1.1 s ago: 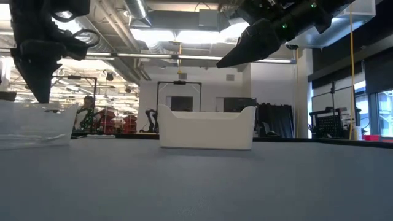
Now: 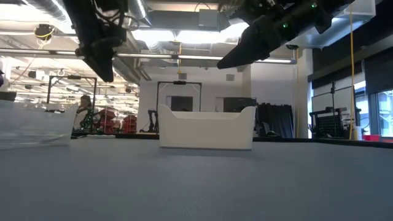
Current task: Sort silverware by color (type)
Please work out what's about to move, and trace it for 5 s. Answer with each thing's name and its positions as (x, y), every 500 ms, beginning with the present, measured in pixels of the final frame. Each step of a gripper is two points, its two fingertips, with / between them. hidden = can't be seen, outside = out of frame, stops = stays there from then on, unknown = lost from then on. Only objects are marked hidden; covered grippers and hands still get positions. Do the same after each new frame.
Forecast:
white plastic utensil: (101, 136) (101, 136) (101, 136) (101, 136) (105, 119) (110, 97) (116, 76) (85, 74) (45, 91) (30, 121) (31, 138)
robot's left gripper: (108, 81)/(111, 82) (106, 98)/(109, 99) (95, 117)/(99, 118) (100, 129)/(104, 131) (97, 139)/(100, 141) (106, 134)/(106, 135) (122, 80)/(122, 80) (87, 63)/(87, 63) (42, 90)/(42, 90) (29, 99)/(31, 99) (101, 67)/(102, 65)
robot's right gripper: (219, 66)/(219, 68) (216, 66)/(216, 66) (214, 67)/(215, 67) (210, 62)/(211, 62) (209, 63)/(209, 63) (209, 63)/(209, 63) (206, 58)/(206, 57) (203, 46)/(203, 46) (201, 39)/(201, 39) (200, 34)/(200, 35) (199, 29)/(200, 31)

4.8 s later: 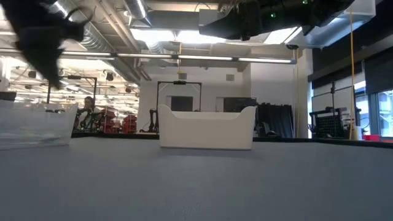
robot's left gripper: (55, 91)/(57, 91) (132, 29)/(130, 26) (114, 37)/(113, 36) (106, 38)/(106, 38) (104, 52)/(104, 52) (101, 52)/(101, 52) (99, 46)/(99, 46) (98, 49)/(98, 49) stops
robot's right gripper: (200, 32)/(200, 33) (202, 31)/(202, 34) (223, 42)/(223, 42) (255, 37)/(255, 37) (282, 51)/(282, 51) (300, 63)/(300, 63) (310, 62)/(310, 62) stops

